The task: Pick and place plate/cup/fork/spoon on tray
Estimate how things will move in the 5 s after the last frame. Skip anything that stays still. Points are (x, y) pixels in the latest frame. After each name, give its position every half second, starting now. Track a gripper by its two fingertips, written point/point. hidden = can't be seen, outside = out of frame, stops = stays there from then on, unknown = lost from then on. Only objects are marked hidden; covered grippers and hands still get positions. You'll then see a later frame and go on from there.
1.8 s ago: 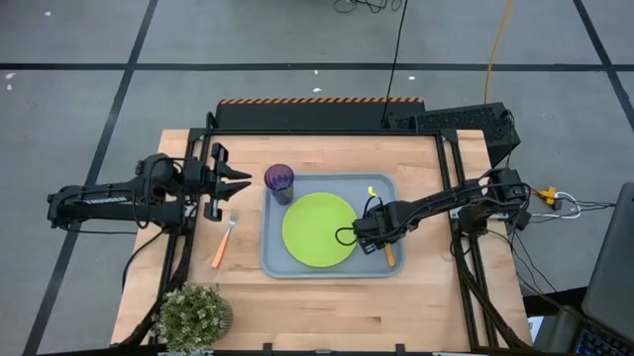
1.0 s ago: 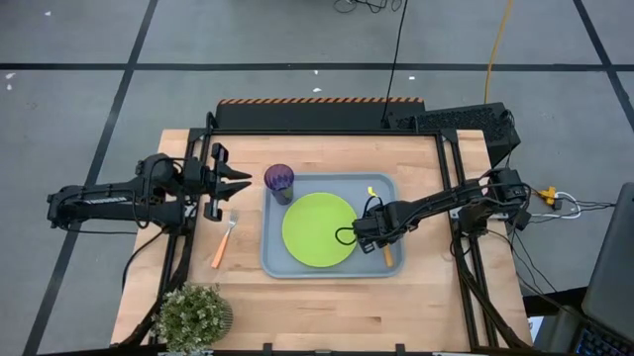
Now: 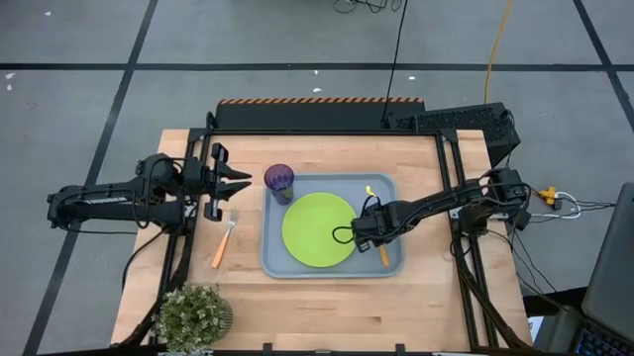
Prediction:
orange-handled spoon: (379, 236) (368, 230) (367, 227) stops
robot's right gripper: (375, 238)/(376, 238) (366, 232)/(367, 232) (365, 228)/(366, 227) (367, 227)/(368, 227) (363, 225)/(365, 225) (362, 220)/(366, 219) (363, 218)/(370, 216) (361, 231)/(367, 229) (362, 234)/(367, 229) (360, 243)/(364, 239) (354, 232)/(359, 230)

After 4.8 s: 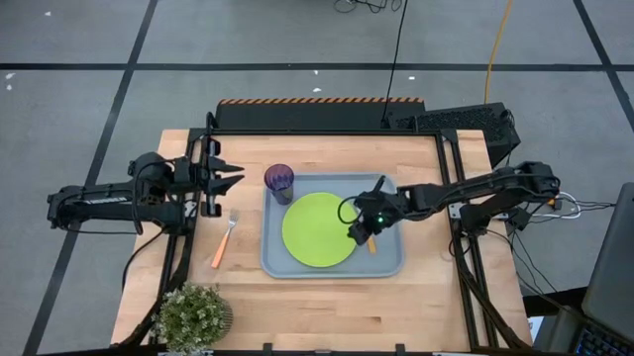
robot's right gripper: (347, 234)/(351, 232) (356, 229)/(361, 227) (343, 226)/(348, 224) (325, 217)/(330, 212) (364, 223)/(370, 218) (370, 227)/(376, 223) (365, 231)/(371, 227) (364, 234)/(371, 232) (362, 230)/(368, 227) (362, 231)/(368, 229) (364, 238)/(370, 236)

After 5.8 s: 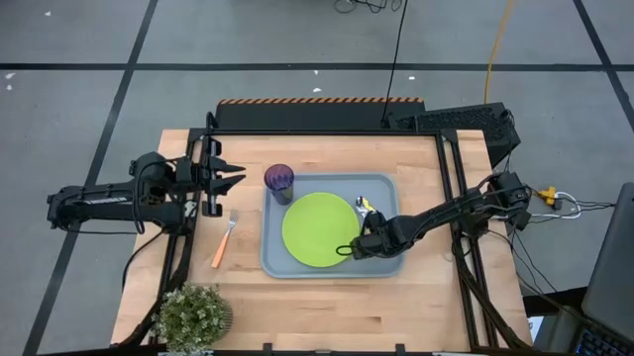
robot's left gripper: (244, 169)/(244, 175) (244, 169)/(244, 175) (244, 169)/(244, 175) (244, 169)/(244, 175) (244, 169)/(244, 175) (244, 169)/(244, 175) (247, 152)/(248, 158) (232, 163)/(235, 166) (213, 208)/(216, 211) (220, 229)/(223, 232) (226, 236)/(229, 239)
robot's right gripper: (366, 247)/(373, 245) (361, 249)/(367, 248) (358, 252)/(364, 250) (358, 253)/(364, 252) (357, 253)/(363, 252) (361, 238)/(367, 236) (364, 204)/(369, 200) (374, 206)/(379, 201) (381, 198)/(386, 193) stops

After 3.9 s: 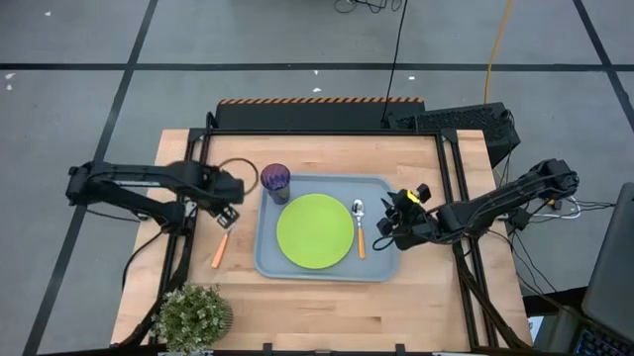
peach-handled fork: (225, 239) (225, 239) (225, 239) (225, 239) (225, 239) (224, 240) (234, 238) (261, 229) (287, 221) (322, 215) (363, 212)
robot's left gripper: (217, 204)/(220, 207) (220, 226)/(223, 229) (228, 236)/(231, 238) (226, 234)/(230, 236) (223, 233)/(229, 238) (225, 235)/(228, 238) (228, 242)/(229, 243) (247, 235)/(248, 236) (283, 217)/(284, 218) (348, 218)/(349, 219) (374, 206)/(375, 207)
robot's right gripper: (381, 198)/(387, 193) (381, 198)/(387, 193) (379, 200)/(385, 195) (379, 200)/(384, 195) (379, 200)/(384, 195) (379, 200)/(384, 195) (378, 199)/(384, 195) (375, 207)/(379, 201) (381, 202)/(385, 196) (413, 186)/(419, 182) (412, 198)/(418, 194)

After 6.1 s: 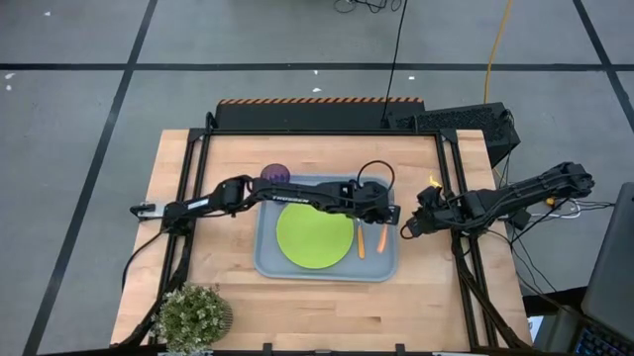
robot's left gripper: (388, 217)/(389, 217) (379, 216)/(380, 216) (378, 218)/(382, 218) (389, 215)/(393, 216) (391, 211)/(393, 216) (382, 204)/(383, 210) (352, 206)/(353, 213) (276, 172)/(278, 178) (255, 152)/(258, 158) (248, 140)/(250, 146) (243, 148)/(246, 153)
robot's right gripper: (412, 213)/(417, 209) (411, 213)/(416, 209) (409, 213)/(414, 209) (408, 213)/(413, 209) (399, 213)/(403, 209) (382, 210)/(385, 204) (394, 176)/(397, 169) (379, 162)/(383, 156) (359, 168)/(364, 164) (362, 199)/(368, 196) (363, 197)/(369, 194)

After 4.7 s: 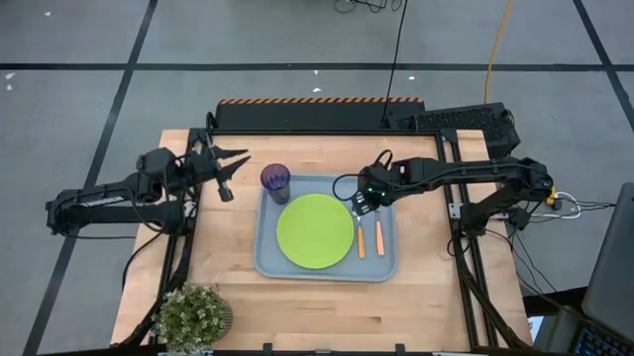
robot's left gripper: (248, 150)/(250, 155) (248, 153)/(250, 158) (240, 143)/(243, 148) (245, 131)/(248, 136) stops
robot's right gripper: (366, 201)/(372, 198) (366, 202)/(372, 200) (365, 228)/(371, 225) (366, 240)/(373, 239) (376, 240)/(383, 239) (376, 239)/(383, 237) (374, 245)/(381, 243) (374, 245)/(381, 245) (377, 248)/(384, 248) (375, 249)/(382, 249) (373, 252)/(380, 252)

